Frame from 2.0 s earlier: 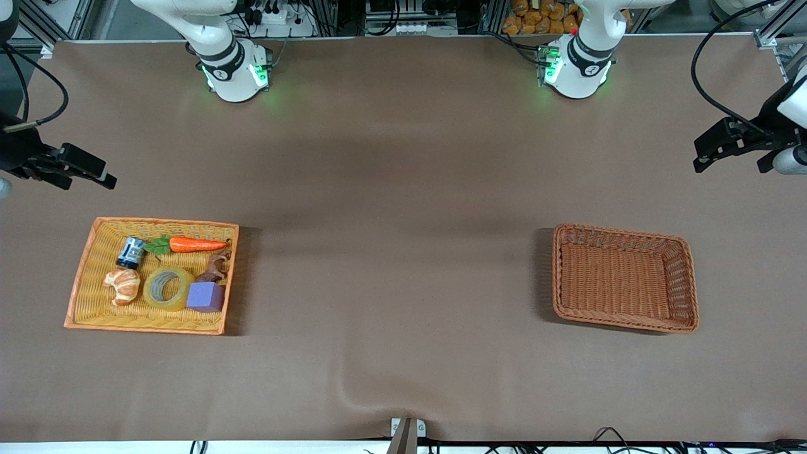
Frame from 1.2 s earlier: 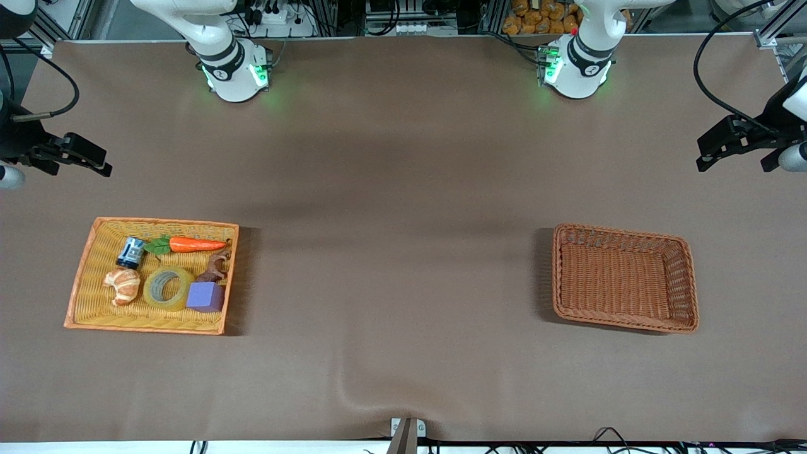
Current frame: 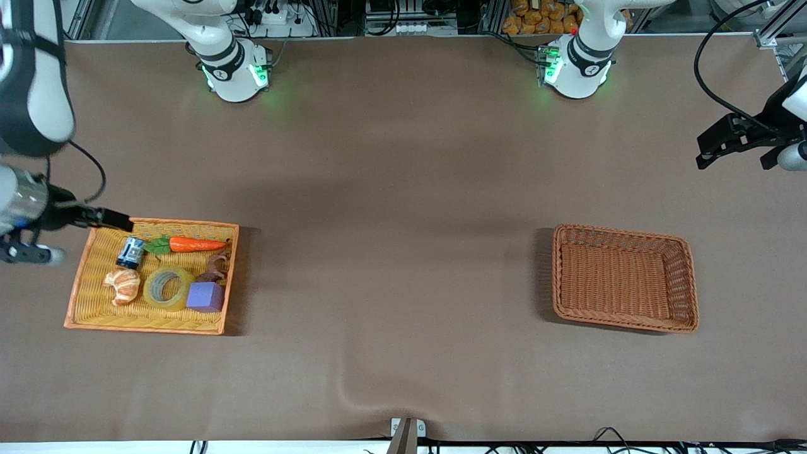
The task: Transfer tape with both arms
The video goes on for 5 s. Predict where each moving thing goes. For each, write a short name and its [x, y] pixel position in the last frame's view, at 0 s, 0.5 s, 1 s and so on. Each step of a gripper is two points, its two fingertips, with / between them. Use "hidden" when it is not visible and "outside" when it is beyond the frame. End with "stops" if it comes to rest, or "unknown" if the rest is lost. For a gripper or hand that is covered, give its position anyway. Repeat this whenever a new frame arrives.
yellow tape roll: [168, 288] [168, 288] [168, 288] [168, 288] [168, 288] [168, 288] [151, 295] [161, 296] [259, 278] [357, 254] [379, 244]
robot's right gripper: [89, 223]/[130, 227] [94, 251]/[131, 257] [121, 282]/[153, 288] [125, 290]/[159, 295] [142, 272]/[173, 277] [148, 275]/[162, 278] [134, 286]/[141, 288] [124, 292]/[132, 293] [231, 277]/[239, 278] [345, 244]/[353, 246] [349, 240]/[367, 246]

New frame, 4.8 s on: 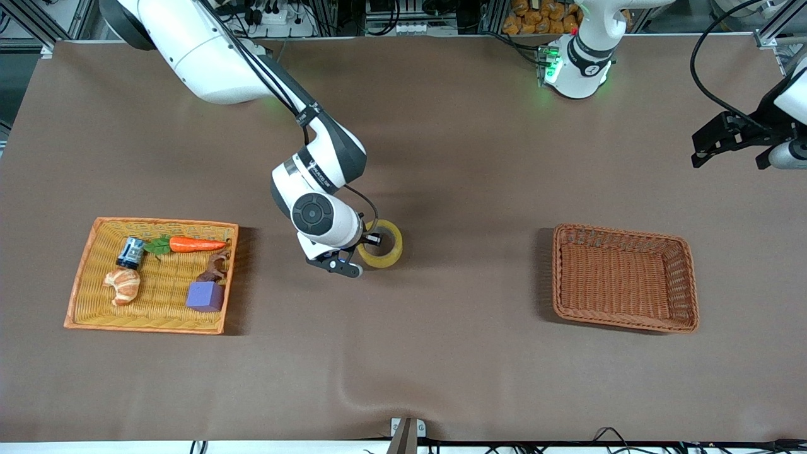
yellow tape roll: [380, 243] [379, 245] [378, 247] [377, 248] [377, 248] [377, 248] [377, 248] [377, 248] [377, 249] [407, 266] [475, 266]
robot's left gripper: [696, 164]/[756, 164] [676, 162]/[735, 164] [595, 178]/[647, 176] [488, 191]/[534, 182] [410, 208]/[451, 198] [385, 233]/[423, 227] [381, 245]/[415, 240] [377, 245]/[404, 240] [387, 246]/[396, 244] [401, 266]/[409, 264] [490, 264]/[499, 262]
robot's right gripper: [358, 235]/[367, 238] [297, 262]/[329, 275] [168, 279]/[206, 285] [96, 220]/[143, 218] [57, 182]/[109, 182] [50, 180]/[102, 180] [39, 168]/[90, 168] [34, 167]/[86, 168] [40, 167]/[92, 167] stops

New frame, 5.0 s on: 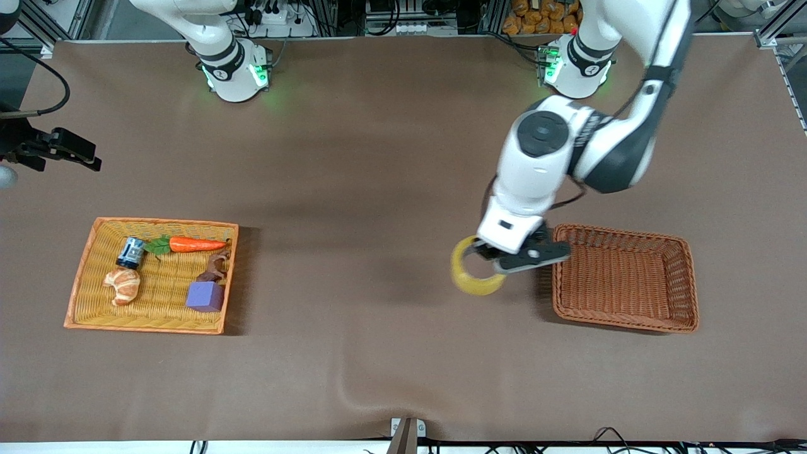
yellow tape roll: [479, 265] [577, 259] [594, 264] [603, 266] stops
robot's left gripper: [494, 263]/[503, 261] [598, 260]/[608, 258] [626, 266]/[635, 265] [616, 269]/[630, 269] [623, 269]/[657, 271] [646, 241]/[700, 245] [685, 190]/[747, 190] [703, 171]/[761, 170] [698, 164]/[756, 164] [703, 163]/[763, 161] [702, 160]/[761, 159]

